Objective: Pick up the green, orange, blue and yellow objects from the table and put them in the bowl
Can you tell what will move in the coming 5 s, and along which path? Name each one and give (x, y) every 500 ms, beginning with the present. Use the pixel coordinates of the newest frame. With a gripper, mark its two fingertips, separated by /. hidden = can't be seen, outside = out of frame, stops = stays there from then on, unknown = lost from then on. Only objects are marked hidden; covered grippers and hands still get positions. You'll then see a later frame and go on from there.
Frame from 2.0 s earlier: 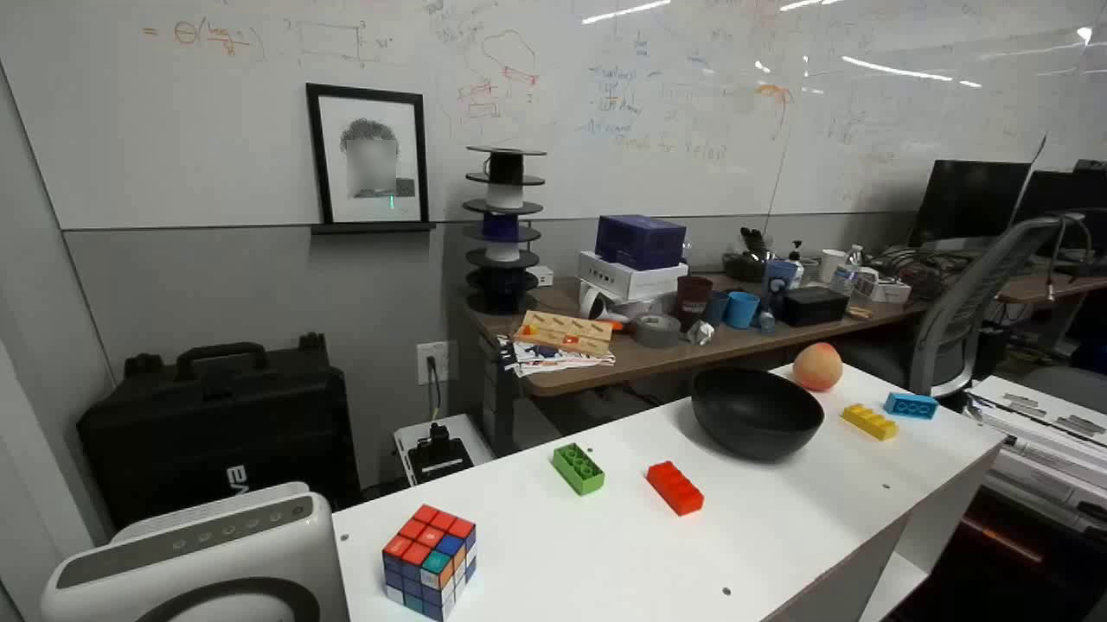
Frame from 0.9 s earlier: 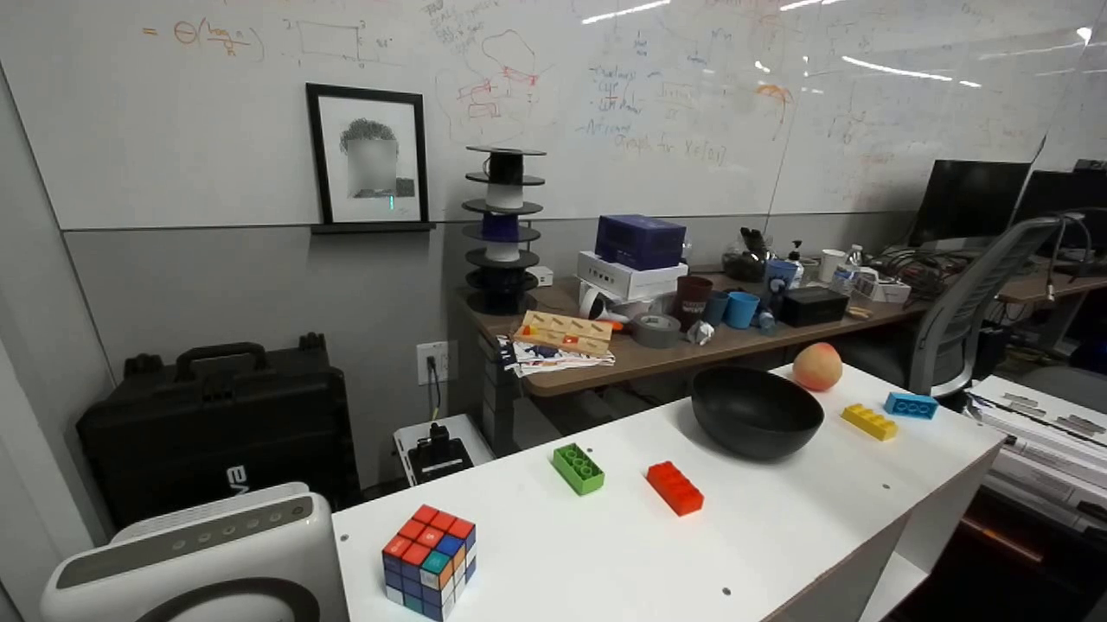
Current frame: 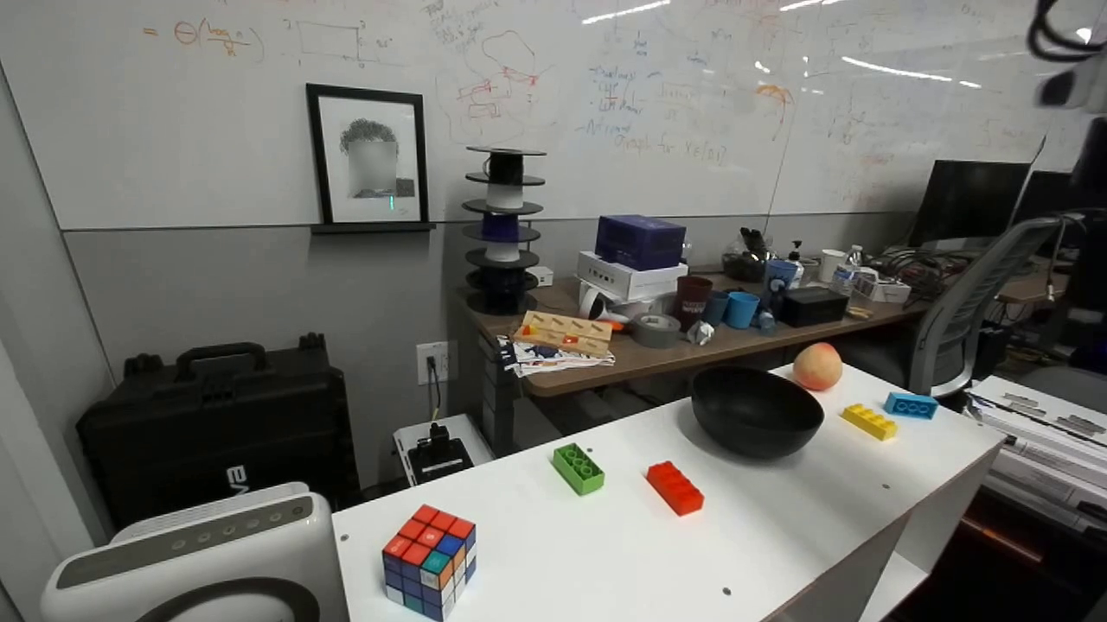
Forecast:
red-orange toy brick: (675, 487) (675, 487) (675, 487) (675, 487) (675, 487) (679, 486) (694, 433) (717, 361) (752, 402) (760, 422) (740, 415)
gripper: (1097, 309)/(1075, 345) (901, 380)/(874, 421) (795, 439)/(757, 479) (728, 452)/(682, 485) (697, 472)/(649, 499) (681, 484)/(658, 495) (690, 442)/(668, 449) (735, 321)/(713, 323) (787, 326)/(762, 329) (795, 321)/(739, 330) (753, 341)/(698, 357)

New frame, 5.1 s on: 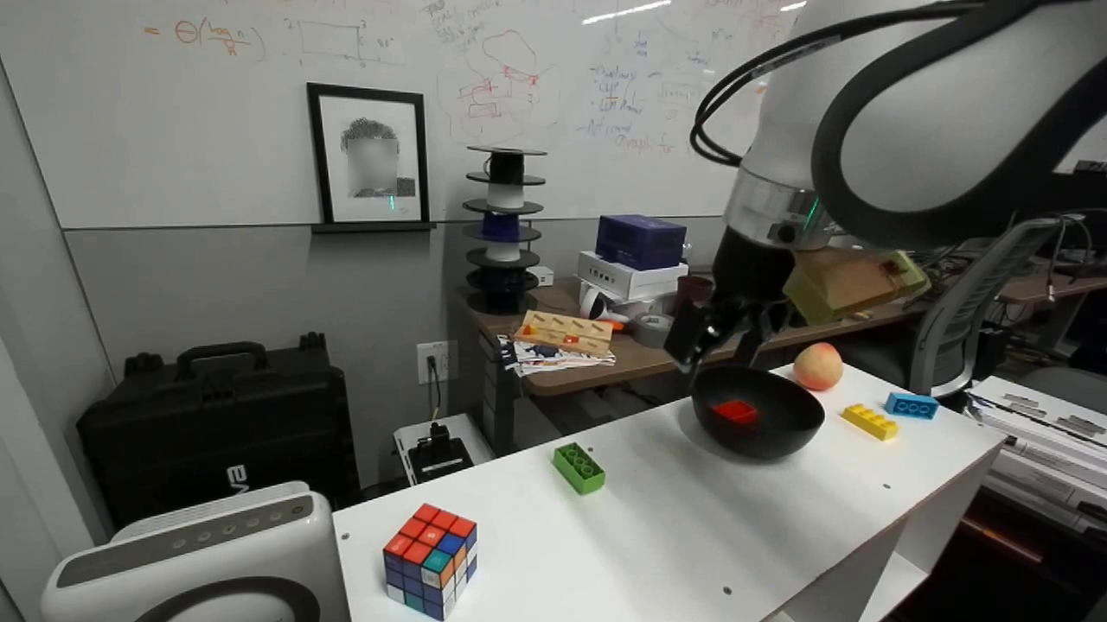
green toy brick: (578, 468) (578, 468) (578, 468) (579, 467) (582, 465) (594, 447) (657, 351) (723, 323) (776, 338) (761, 418) (754, 423)
gripper: (737, 365)/(683, 387) (696, 473)/(648, 514) (629, 462)/(580, 503) (616, 451)/(568, 488) (599, 465)/(572, 486) (602, 455)/(584, 468) (647, 352)/(628, 361) (774, 301)/(753, 308) (792, 334)/(771, 340) (807, 328)/(766, 338) (875, 273)/(833, 294)

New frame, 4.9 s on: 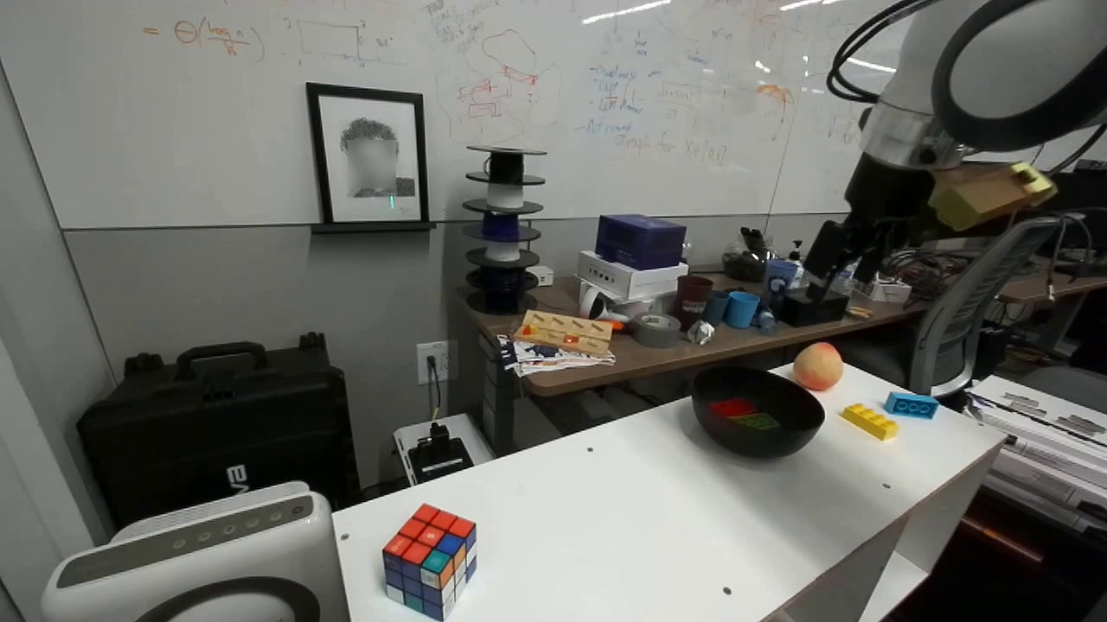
yellow toy brick: (868, 422) (868, 422) (868, 422) (868, 422) (868, 422) (868, 422) (868, 422) (869, 422) (869, 419) (864, 394) (845, 375)
gripper: (859, 281)/(815, 300) (969, 253)/(938, 274) (1009, 294)/(981, 309) (992, 355)/(964, 371) (960, 374)/(927, 389) (932, 399)/(895, 413) (895, 404)/(859, 417) (904, 426)/(872, 438) (884, 428)/(870, 433) (883, 398)/(869, 404) (864, 382)/(851, 389)

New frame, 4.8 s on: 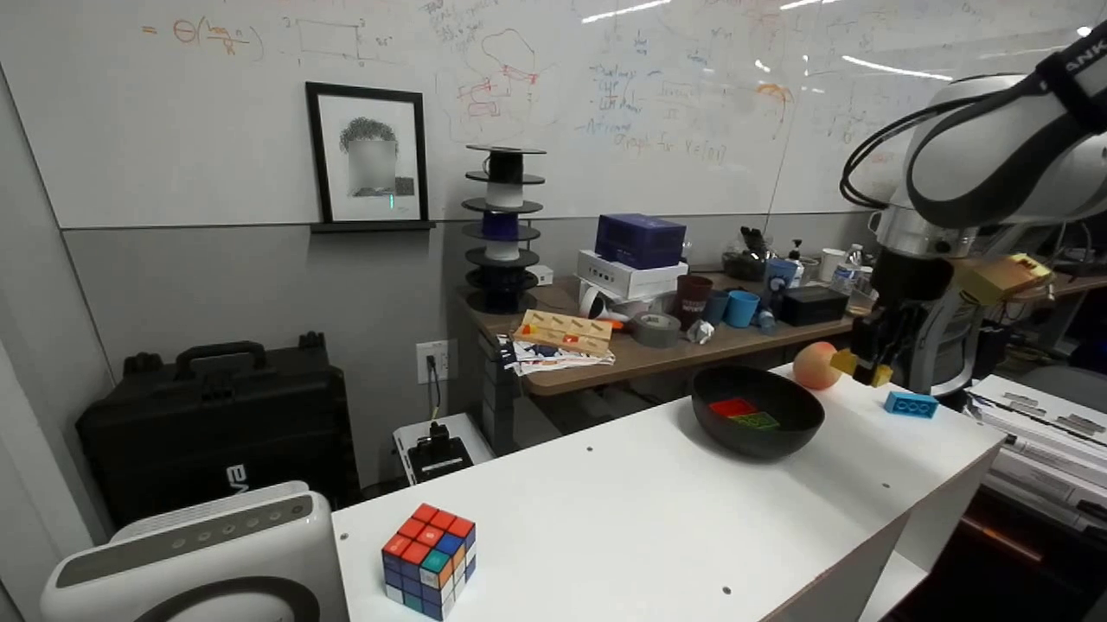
yellow toy brick: (860, 368) (822, 383) (781, 380) (771, 378) (765, 401) (763, 409) stops
gripper: (876, 378)/(863, 384) (838, 394)/(827, 401) (795, 385)/(781, 393) (800, 345)/(769, 362) (811, 331)/(783, 348) (916, 328)/(911, 344) (1000, 309)/(1014, 330) (998, 310)/(1012, 331) (980, 328)/(1008, 351) (948, 367)/(986, 396) (923, 378)/(958, 409)

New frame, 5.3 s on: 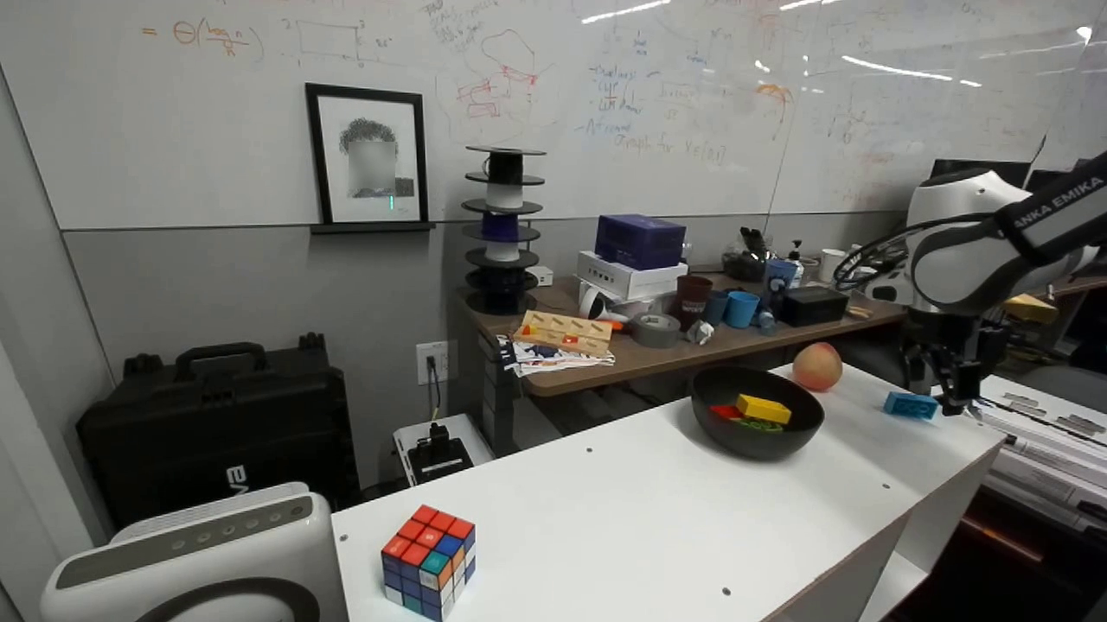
blue toy brick: (910, 404) (910, 404) (908, 403) (913, 386) (887, 377) (820, 382) (782, 391) (788, 403) (797, 409) stops
gripper: (917, 382)/(951, 414) (910, 401)/(938, 430) (920, 406)/(928, 417) (946, 400)/(950, 411) (913, 380)/(916, 390) (823, 392)/(824, 405) (798, 389)/(798, 406) (807, 380)/(806, 423) (824, 338)/(815, 377) (931, 305)/(905, 331) (1041, 322)/(1015, 344)

